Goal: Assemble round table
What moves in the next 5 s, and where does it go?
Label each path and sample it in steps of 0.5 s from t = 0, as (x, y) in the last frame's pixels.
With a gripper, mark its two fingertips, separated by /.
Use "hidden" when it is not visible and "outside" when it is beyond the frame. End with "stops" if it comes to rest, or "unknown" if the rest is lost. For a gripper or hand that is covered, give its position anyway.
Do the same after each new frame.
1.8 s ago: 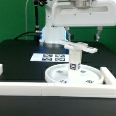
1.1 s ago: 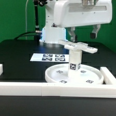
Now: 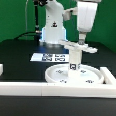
white cross-shaped table base: (77, 47) (77, 47) (77, 47) (77, 47) (76, 47) (72, 47) (71, 46) (71, 46) (70, 47) (70, 47) (72, 47)
white cylindrical table leg: (75, 62) (75, 62) (75, 62) (75, 62) (74, 61) (71, 61) (70, 61) (69, 60) (68, 60) (69, 61) (71, 61)
white round tabletop: (74, 76) (74, 76) (74, 76) (74, 76) (74, 76) (70, 76) (69, 75) (69, 75) (68, 75) (68, 75) (70, 75)
gripper: (81, 44)/(81, 40) (82, 44)/(75, 40) (81, 47)/(73, 42) (80, 48)/(73, 43) (78, 48)/(73, 44) (72, 47)/(73, 44) (69, 47)/(76, 44) (63, 46)/(74, 45) (62, 46)/(75, 45) (64, 46)/(77, 46) (66, 46)/(77, 47)

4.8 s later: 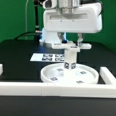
white cross-shaped table base: (71, 47) (72, 47) (74, 47) (75, 48) stops
white cylindrical table leg: (70, 61) (71, 61) (74, 61) (75, 61) stops
white round tabletop: (70, 75) (71, 75) (73, 76) (74, 76) stops
gripper: (65, 46)/(77, 47) (68, 46)/(77, 47) (73, 46)/(76, 47) (77, 46)/(74, 47) (79, 42)/(76, 45) (81, 38)/(80, 40) (77, 38)/(91, 39) (74, 39)/(93, 38) (70, 40)/(90, 38) (72, 41)/(87, 39) (73, 43)/(82, 40)

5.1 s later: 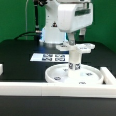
white cylindrical table leg: (75, 61) (75, 61) (75, 61) (74, 61) (73, 60) (73, 60) (74, 60) stops
white round tabletop: (74, 76) (74, 76) (74, 76) (73, 75) (72, 75) (72, 75) (73, 75) (74, 75) stops
gripper: (74, 44)/(81, 41) (73, 49)/(78, 44) (73, 49)/(77, 45) (71, 48)/(78, 45) (67, 47)/(79, 46) (67, 47)/(80, 47) (69, 46)/(80, 48) (71, 46)/(80, 48) (75, 46)/(77, 49) (78, 47)/(72, 49) (79, 47)/(72, 49)

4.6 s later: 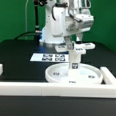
gripper: (78, 47)/(72, 49) (79, 46)/(72, 49) (82, 40)/(78, 43) (80, 41)/(88, 44) (78, 41)/(94, 42) (74, 42)/(94, 41) (72, 42)/(91, 39) (73, 44)/(85, 40) (73, 47)/(80, 42) (72, 50)/(79, 45) (71, 51)/(78, 46)

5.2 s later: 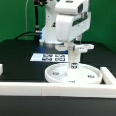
white cylindrical table leg: (74, 60) (72, 60) (72, 59) (72, 59) (72, 59) (72, 59) (74, 60) (74, 60) stops
white round tabletop: (73, 75) (71, 74) (72, 73) (71, 73) (72, 73) (71, 73) (74, 74) (74, 74) (74, 74) (73, 75) (73, 75)
gripper: (72, 50)/(77, 46) (69, 50)/(77, 46) (67, 48)/(80, 47) (67, 47)/(80, 47) (68, 47)/(79, 48) (69, 47)/(76, 48) (74, 47)/(76, 49) (76, 47)/(72, 49) (78, 48)/(70, 48) (80, 46)/(70, 47) (82, 39)/(74, 40)

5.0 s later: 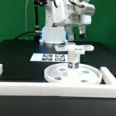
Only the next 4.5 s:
gripper: (82, 39)/(74, 40) (78, 40)/(84, 40) (76, 41)/(88, 40) (73, 41)/(93, 39) (72, 42)/(92, 40) (71, 45)/(86, 41) (72, 46)/(81, 42) (71, 48)/(79, 43) (69, 49)/(78, 44) (66, 48)/(77, 44)

